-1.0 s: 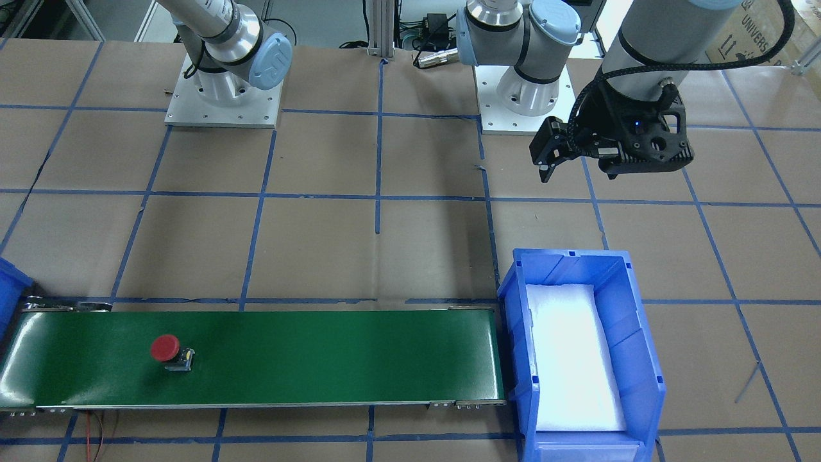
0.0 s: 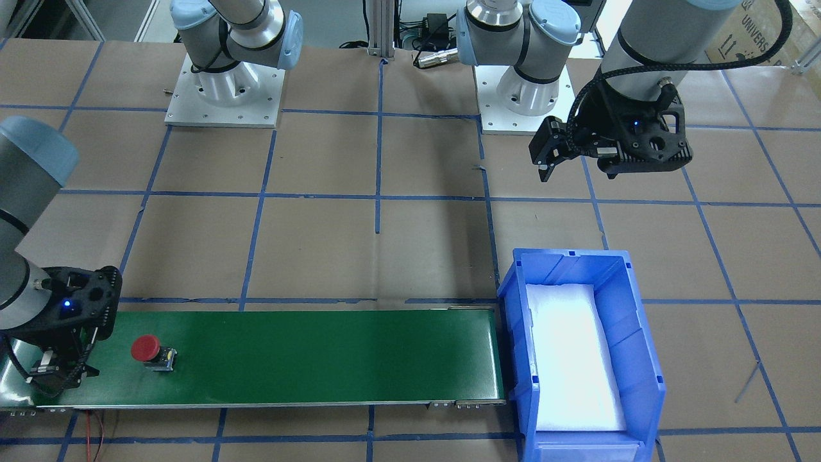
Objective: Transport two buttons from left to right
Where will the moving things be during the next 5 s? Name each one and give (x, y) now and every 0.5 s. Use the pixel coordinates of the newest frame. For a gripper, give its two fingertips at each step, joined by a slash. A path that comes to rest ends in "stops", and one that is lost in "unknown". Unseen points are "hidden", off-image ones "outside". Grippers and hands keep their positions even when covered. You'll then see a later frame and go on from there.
red push button: (153, 353) (145, 353) (137, 354) (129, 354) (120, 354) (112, 354) hidden hidden hidden hidden hidden
robot's right gripper: (104, 312)/(92, 369) (116, 314)/(100, 370) (129, 314)/(113, 369) (130, 318)/(114, 370) (128, 320)/(113, 372) (123, 334)/(114, 373) (68, 345)/(60, 367) outside outside outside outside

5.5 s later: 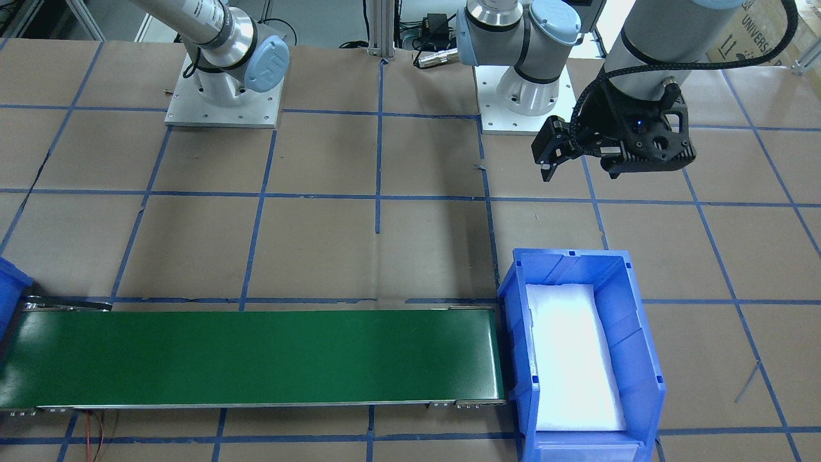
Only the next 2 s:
robot's right gripper: outside outside outside (145, 108)/(85, 148) (231, 112)/(163, 136)

